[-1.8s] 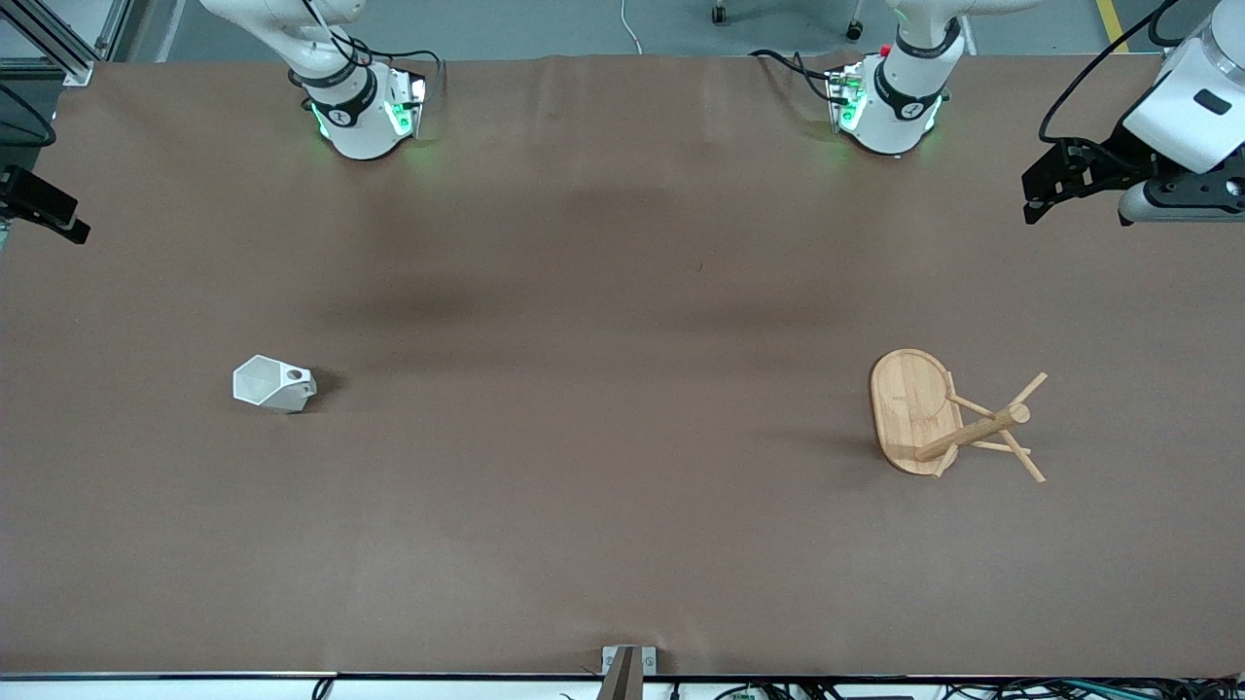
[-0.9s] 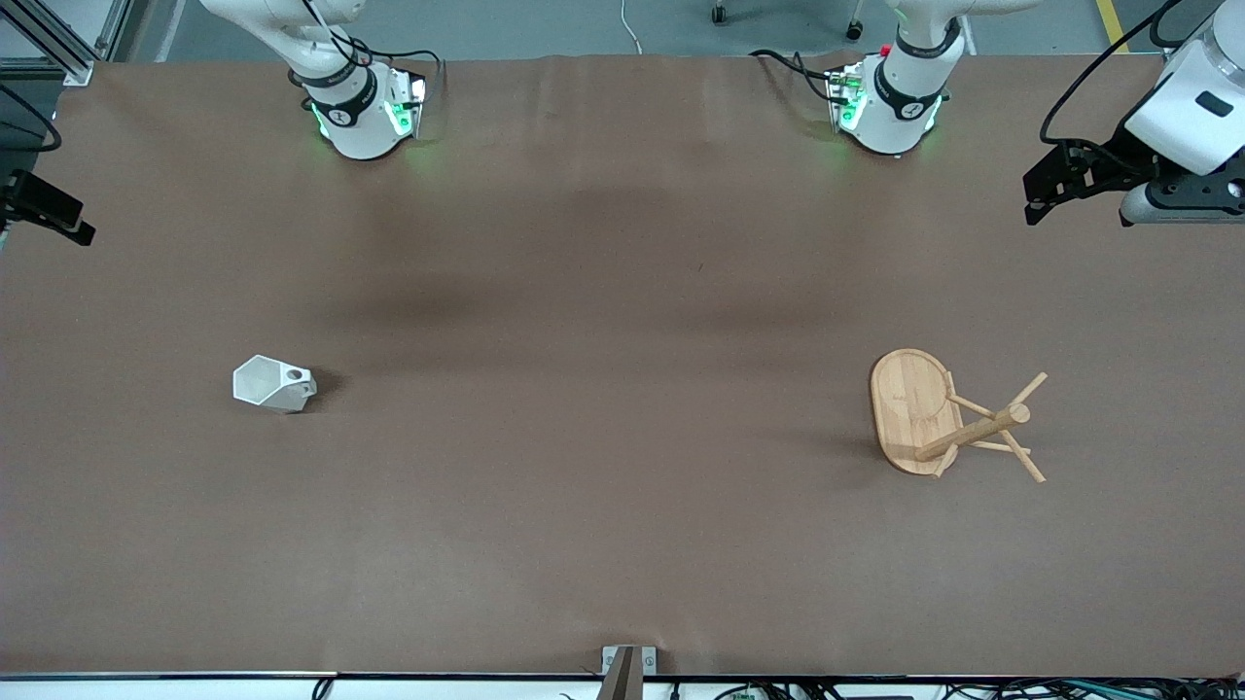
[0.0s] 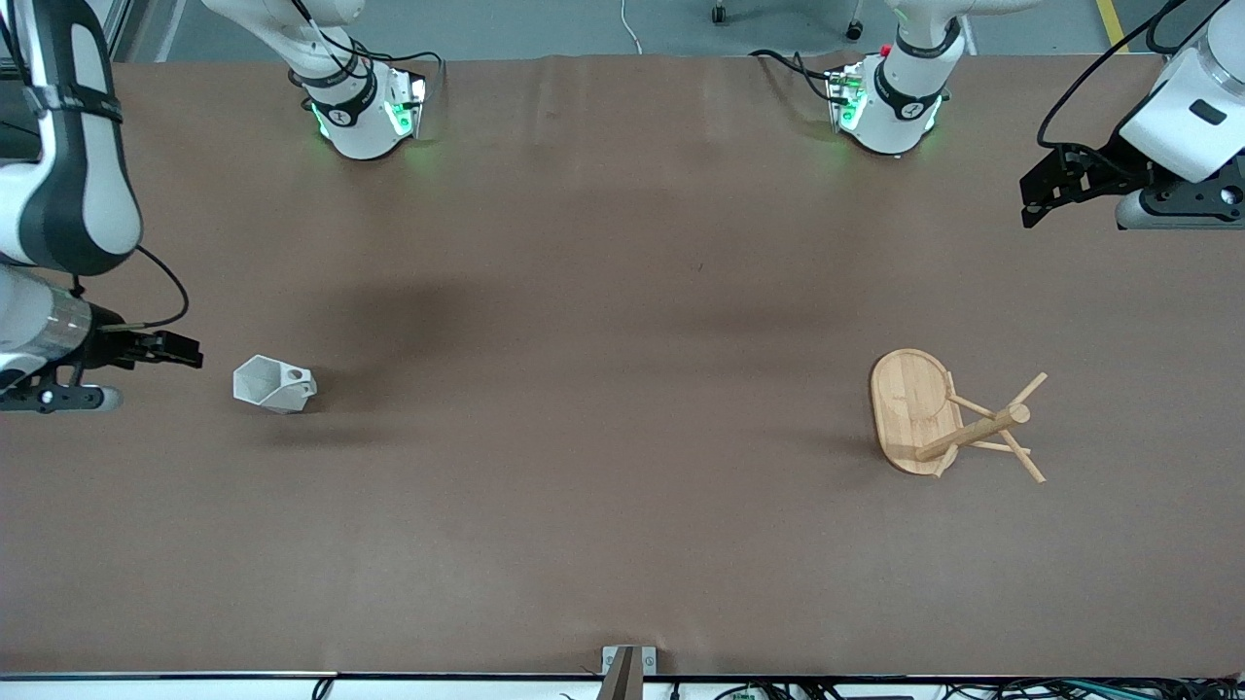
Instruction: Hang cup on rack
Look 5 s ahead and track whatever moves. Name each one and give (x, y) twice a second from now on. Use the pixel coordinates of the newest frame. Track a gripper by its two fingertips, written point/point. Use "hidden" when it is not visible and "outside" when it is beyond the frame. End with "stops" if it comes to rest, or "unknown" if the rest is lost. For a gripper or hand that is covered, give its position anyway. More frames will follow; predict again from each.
white faceted cup: (274, 383) (274, 383) (274, 383) (276, 385) (256, 385) (350, 343) (465, 285) (573, 232) (595, 219) stops
robot's left gripper: (1027, 222)/(1113, 224) (1026, 222)/(1112, 224) (1026, 222)/(1112, 223) (1026, 222)/(1112, 223) (1021, 221)/(1106, 224) (1016, 222)/(1101, 225) (866, 207)/(939, 230) (661, 150)/(720, 197) (612, 126)/(654, 187) (611, 168)/(641, 231) (604, 178)/(631, 240)
robot's right gripper: (133, 362)/(195, 361) (178, 377)/(234, 373) (214, 387)/(258, 383) (247, 387)/(251, 387) (230, 390)/(233, 389) (317, 352)/(319, 351) (452, 293)/(454, 292) (564, 243)/(565, 242) (592, 226)/(593, 225) stops

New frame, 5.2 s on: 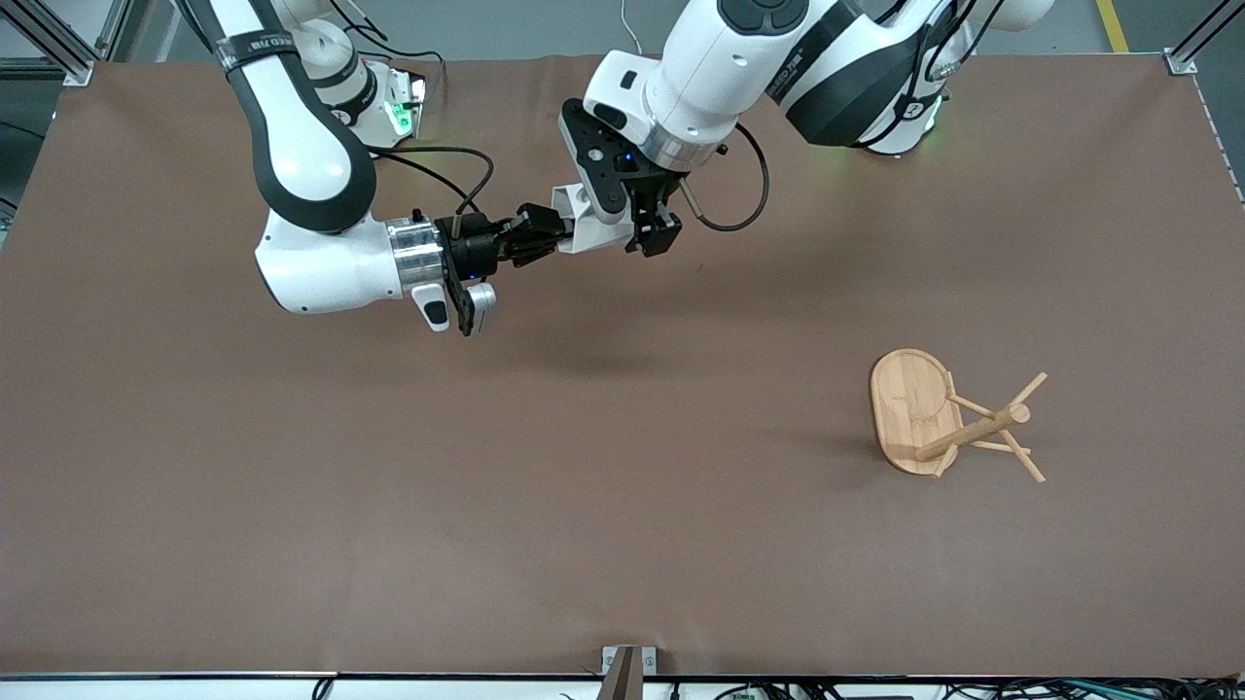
white faceted cup: (601, 214) (599, 216) (597, 219) (613, 243) (686, 291) (771, 331) (836, 358) (886, 373) (885, 389) (891, 398) (902, 405)
robot's left gripper: (604, 184)/(630, 246) (605, 192)/(624, 241) (605, 194)/(624, 243) (612, 206)/(640, 253) (686, 252)/(733, 286) (755, 294)/(808, 312) (827, 328)/(879, 339) (874, 340)/(923, 356) (868, 356)/(914, 373) (875, 368)/(920, 384) (886, 376)/(931, 391)
robot's right gripper: (592, 224)/(592, 223) (590, 226)/(591, 225) (575, 233)/(582, 222) (419, 298)/(455, 285) (221, 341)/(285, 338) (83, 273)/(160, 277) outside/(84, 225) outside/(77, 227) stops

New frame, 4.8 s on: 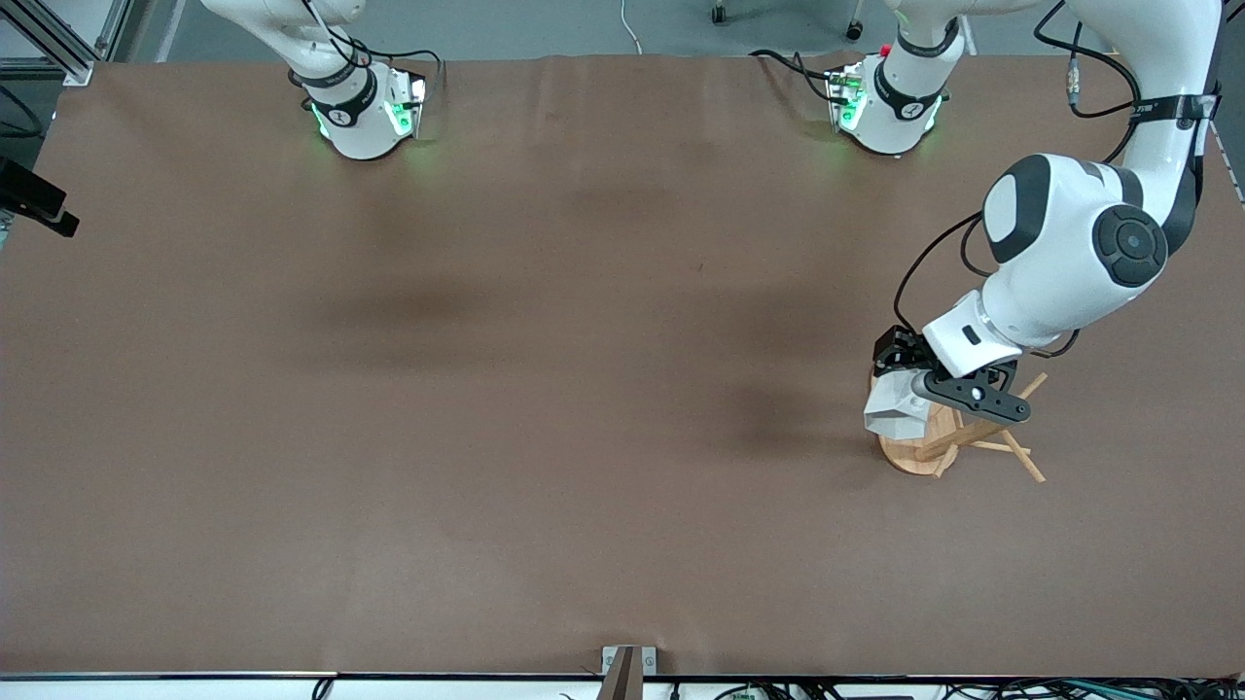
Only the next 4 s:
white faceted cup: (897, 402) (909, 407) (918, 412) (921, 414) (924, 415) (932, 421) (946, 427) stops
robot's left gripper: (879, 373)/(924, 388) (894, 378)/(940, 392) (899, 381)/(944, 394) (897, 384)/(942, 397) (902, 386)/(947, 398) (903, 387)/(949, 399) (903, 386)/(963, 402) (905, 377)/(967, 394) (962, 312)/(1035, 327)

